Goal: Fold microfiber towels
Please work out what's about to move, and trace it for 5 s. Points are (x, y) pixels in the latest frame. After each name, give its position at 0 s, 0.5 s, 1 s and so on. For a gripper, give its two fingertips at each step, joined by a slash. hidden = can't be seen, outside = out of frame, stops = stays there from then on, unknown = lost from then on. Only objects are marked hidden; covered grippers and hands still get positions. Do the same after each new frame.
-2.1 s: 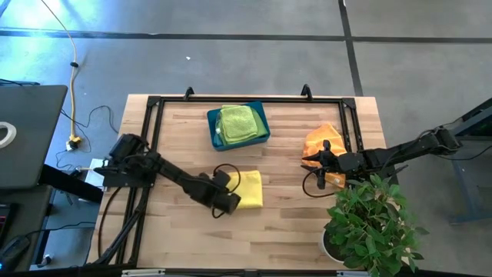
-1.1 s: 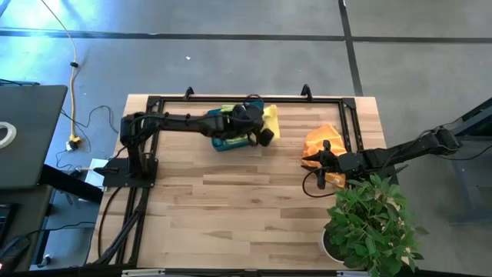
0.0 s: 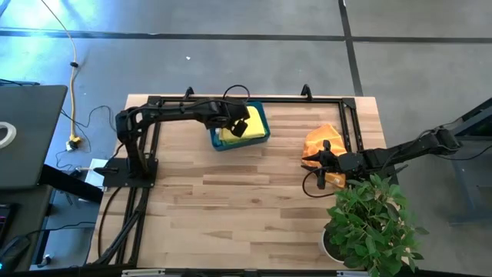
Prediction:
orange microfiber towel: (325, 155) (325, 155) (325, 155) (325, 155) (325, 155) (325, 155) (324, 156) (320, 158) (311, 160) (303, 163) (296, 166)
robot's left gripper: (225, 117)/(228, 119) (226, 120)/(234, 126) (253, 169)/(256, 176) (264, 209)/(265, 218) (270, 216)/(269, 225) (272, 221)/(271, 230) (271, 221)/(270, 230) (269, 225)/(268, 234) (267, 227)/(266, 236) (268, 226)/(266, 234) (266, 222)/(265, 230)
robot's right gripper: (301, 165)/(302, 159) (301, 165)/(302, 159) (301, 166)/(302, 160) (299, 163)/(300, 158) (298, 157)/(300, 152) (297, 155)/(300, 151) (315, 165)/(319, 161) (295, 172)/(299, 168) (275, 185)/(275, 181) (302, 201)/(302, 195) (304, 191)/(304, 186)

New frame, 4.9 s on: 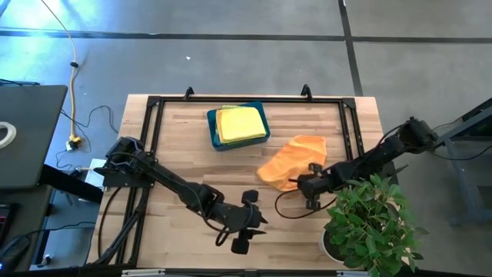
orange microfiber towel: (296, 165) (296, 166) (296, 167) (294, 174) (291, 179) (287, 177) (282, 176) (279, 174) (276, 172) (273, 170) (271, 155)
robot's left gripper: (268, 224)/(266, 233) (259, 201)/(256, 209) (264, 194)/(261, 200) (278, 198)/(276, 205) (266, 190)/(265, 195) (259, 200)/(259, 200) (255, 188)/(255, 189) (252, 163)/(252, 163) (250, 134)/(250, 135) (250, 137)/(250, 137) (245, 126)/(245, 126)
robot's right gripper: (302, 193)/(303, 187) (303, 192)/(303, 191) (297, 207)/(297, 207) (291, 212)/(291, 212) (289, 216)/(289, 216) (295, 202)/(295, 202) (293, 194)/(293, 194) (292, 159)/(292, 159) (294, 130)/(294, 130) (292, 134)/(292, 134) (293, 122)/(293, 122)

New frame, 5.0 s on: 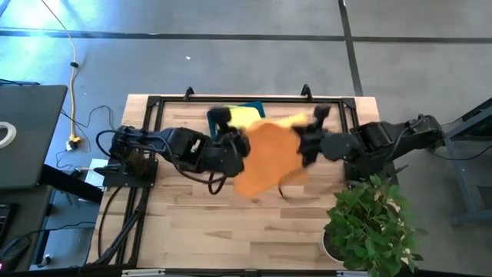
orange microfiber towel: (271, 155) (260, 169) (271, 129) (265, 172) (260, 206) stops
robot's left gripper: (245, 126)/(245, 126) (245, 143)/(245, 143) (238, 113)/(238, 113) (240, 192)/(240, 192) (243, 234)/(243, 234) (234, 217)/(234, 217) (235, 206)/(235, 206) (231, 202)/(231, 202) (232, 199)/(232, 199) (232, 199)/(232, 200) (233, 189)/(233, 194)
robot's right gripper: (293, 122)/(293, 122) (291, 136)/(291, 136) (297, 105)/(297, 105) (295, 179)/(295, 179) (296, 217)/(296, 217) (284, 202)/(284, 202) (281, 194)/(281, 194) (279, 189)/(279, 189) (274, 200)/(272, 195) (272, 196)/(271, 192) (279, 190)/(278, 185)

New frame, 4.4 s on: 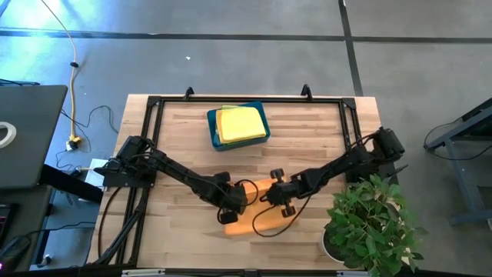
orange microfiber towel: (258, 205) (258, 205) (258, 205) (258, 205) (258, 205) (260, 203) (264, 200) stops
robot's left gripper: (232, 199)/(232, 199) (232, 191)/(232, 195) (236, 194)/(236, 199) (237, 207)/(237, 212) (234, 208)/(234, 214) (236, 215)/(237, 220) (243, 222)/(244, 227) (239, 216)/(238, 221) (238, 212)/(238, 218) (235, 222)/(233, 228) (239, 225)/(237, 230)
robot's right gripper: (272, 200)/(270, 195) (278, 188)/(277, 183) (284, 203)/(284, 198) (288, 213)/(289, 208) (290, 218)/(291, 213) (289, 201)/(289, 197) (297, 176)/(298, 172) (295, 204)/(297, 200) (283, 220)/(283, 215) (272, 240)/(270, 231) (271, 240)/(268, 232)

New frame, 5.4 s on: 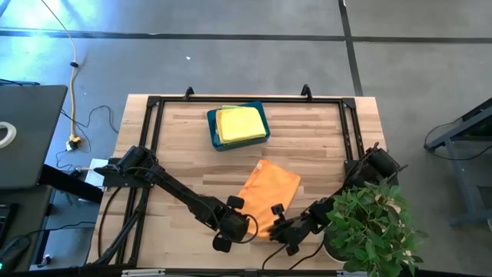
orange microfiber towel: (267, 199) (268, 195) (271, 181) (275, 168) (277, 160) (279, 160) (282, 159) stops
robot's left gripper: (239, 225)/(237, 230) (241, 220)/(240, 225) (251, 200)/(250, 205) (252, 199)/(251, 205) (251, 199)/(250, 205) (251, 199)/(250, 204) (251, 199)/(250, 204) (251, 198)/(250, 204) (262, 191)/(262, 197) (269, 187)/(270, 193) (272, 188)/(273, 194)
robot's right gripper: (269, 234)/(268, 231) (270, 225)/(270, 224) (279, 182)/(279, 182) (280, 151)/(280, 151) (279, 143)/(279, 143) (289, 146)/(289, 146) (299, 150)/(299, 150) (302, 152)/(307, 148) (314, 149)/(319, 144) (321, 150)/(326, 145) (306, 156)/(308, 150)

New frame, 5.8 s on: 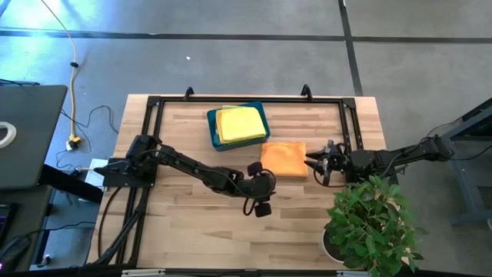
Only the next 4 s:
orange microfiber towel: (284, 159) (284, 159) (284, 159) (283, 159) (274, 162) (256, 172) (247, 178) (248, 178) (251, 178)
robot's left gripper: (274, 187)/(275, 192) (284, 190)/(285, 196) (284, 195)/(283, 206) (284, 172)/(285, 183) (265, 172)/(268, 182) (235, 185)/(236, 196) (228, 174)/(236, 182) (219, 174)/(230, 179) (225, 174)/(233, 179)

